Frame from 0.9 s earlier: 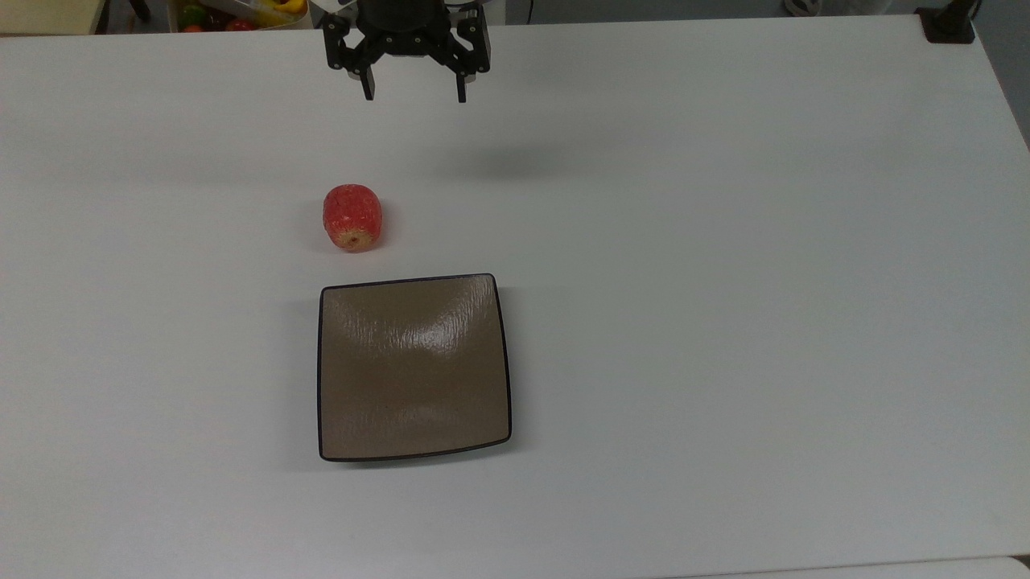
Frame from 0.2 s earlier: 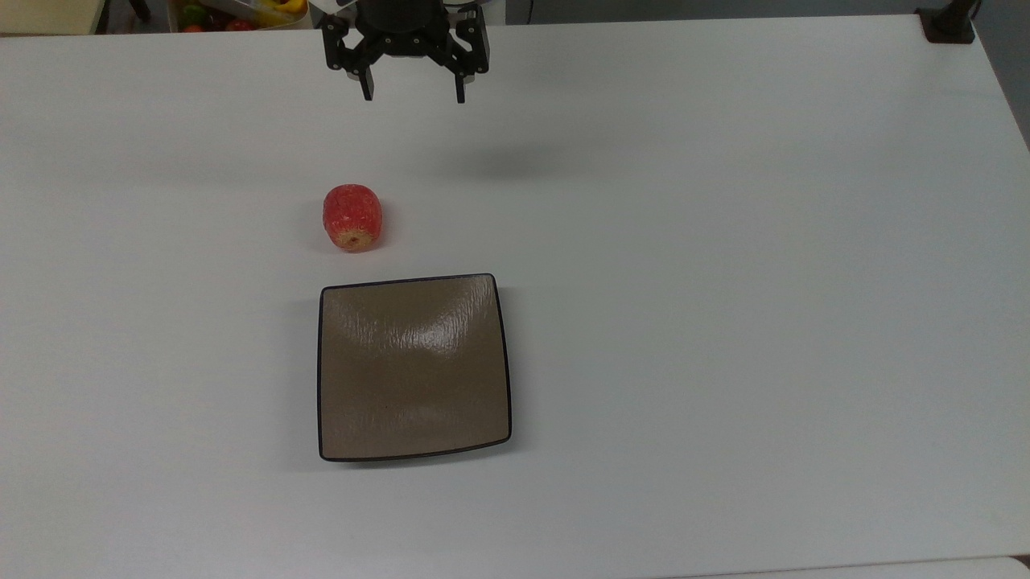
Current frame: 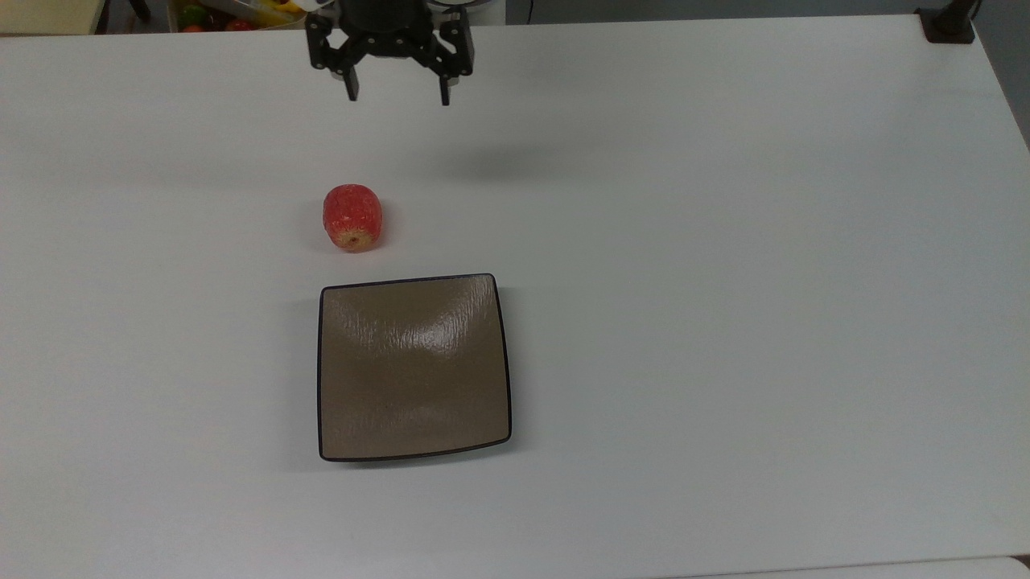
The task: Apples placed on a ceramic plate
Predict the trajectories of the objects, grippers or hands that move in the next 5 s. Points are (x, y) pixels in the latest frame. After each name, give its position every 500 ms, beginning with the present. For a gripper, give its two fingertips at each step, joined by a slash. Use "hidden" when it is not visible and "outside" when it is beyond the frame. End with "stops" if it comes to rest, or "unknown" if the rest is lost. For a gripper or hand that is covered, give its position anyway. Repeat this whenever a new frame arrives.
red apple: (352, 217) (352, 217) (352, 217) (352, 217) (352, 217) (352, 218) (351, 220) (348, 218) (349, 249) (373, 286) (394, 308)
gripper: (359, 95)/(443, 99) (277, 142)/(356, 155) (273, 167)/(350, 169) (283, 197)/(355, 197) (295, 203)/(366, 201) (312, 211)/(381, 206) (323, 214)/(373, 211) (324, 215)/(377, 211) (313, 235)/(371, 233) (343, 279)/(399, 278) (364, 288)/(419, 286)

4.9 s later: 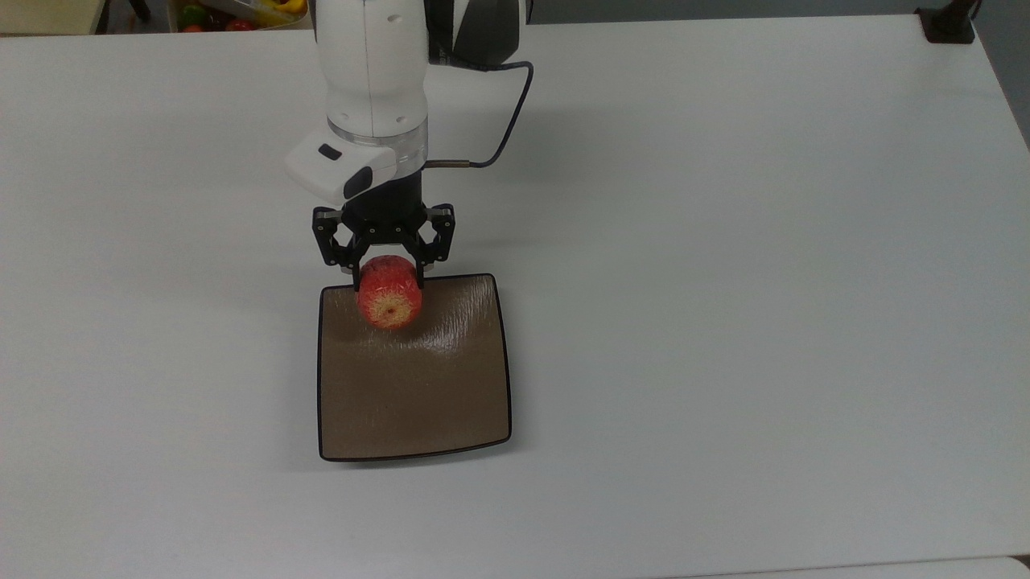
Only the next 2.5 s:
red apple: (389, 293) (410, 362) (411, 371) (411, 351) (417, 353) (418, 355)
gripper: (360, 285)/(415, 283) (354, 295)/(432, 293) (346, 263)/(425, 261) (343, 149)/(422, 149) (346, 82)/(433, 81) (357, 102)/(441, 101)

